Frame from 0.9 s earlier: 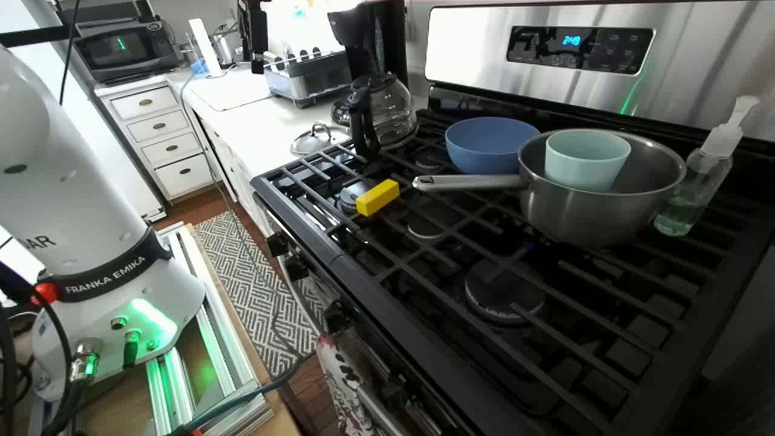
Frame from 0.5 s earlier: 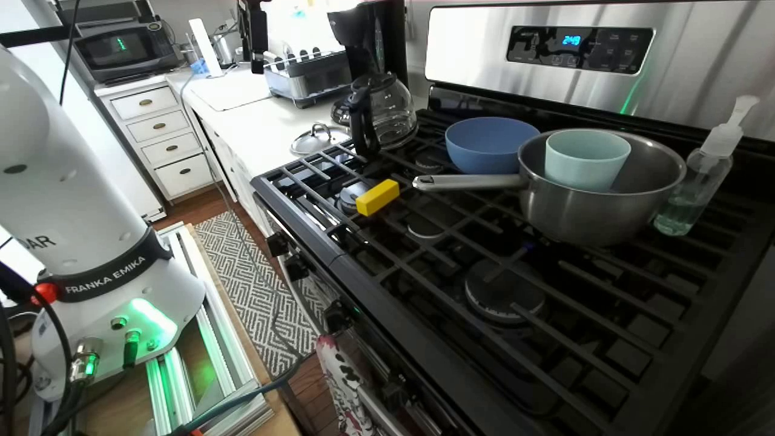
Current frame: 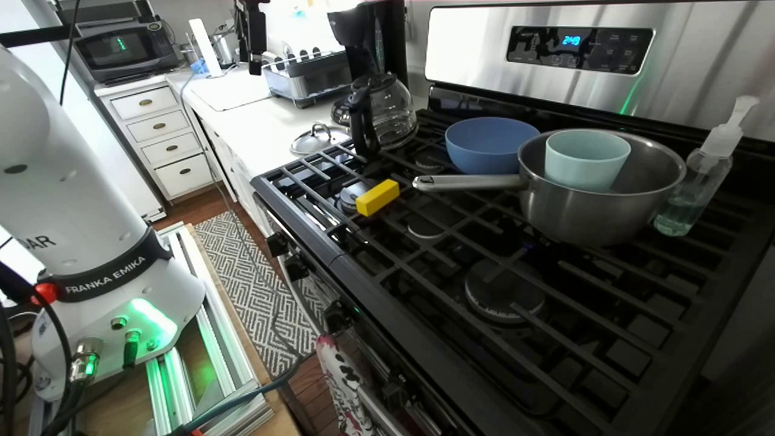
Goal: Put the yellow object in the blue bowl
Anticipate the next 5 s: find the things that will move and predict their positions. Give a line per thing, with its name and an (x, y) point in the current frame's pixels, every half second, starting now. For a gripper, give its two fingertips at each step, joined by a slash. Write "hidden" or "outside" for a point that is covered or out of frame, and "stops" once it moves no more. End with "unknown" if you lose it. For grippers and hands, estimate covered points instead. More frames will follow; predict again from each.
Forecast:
gripper: (256, 75)/(248, 64) (241, 80)/(224, 70) (271, 87)/(255, 77) (293, 99)/(286, 84) (302, 122)/(287, 109) (317, 165)/(288, 144) (354, 175)/(316, 162) (369, 194)/(334, 180) (377, 201)/(349, 185) (378, 210)/(353, 193) (373, 211)/(360, 202)

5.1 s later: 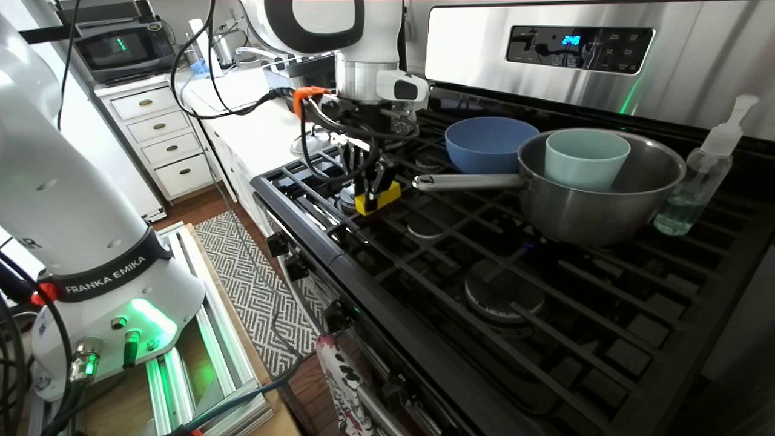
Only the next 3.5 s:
yellow block: (378, 197) (383, 159) (423, 83) (439, 81) (461, 91) (486, 109) (504, 119) (507, 126)
gripper: (371, 210)/(361, 204) (378, 174)/(368, 170) (418, 92)/(407, 89) (430, 94)/(419, 90) (453, 103)/(443, 98) (480, 124)/(470, 118) (495, 132)/(485, 127) (499, 139)/(489, 133)

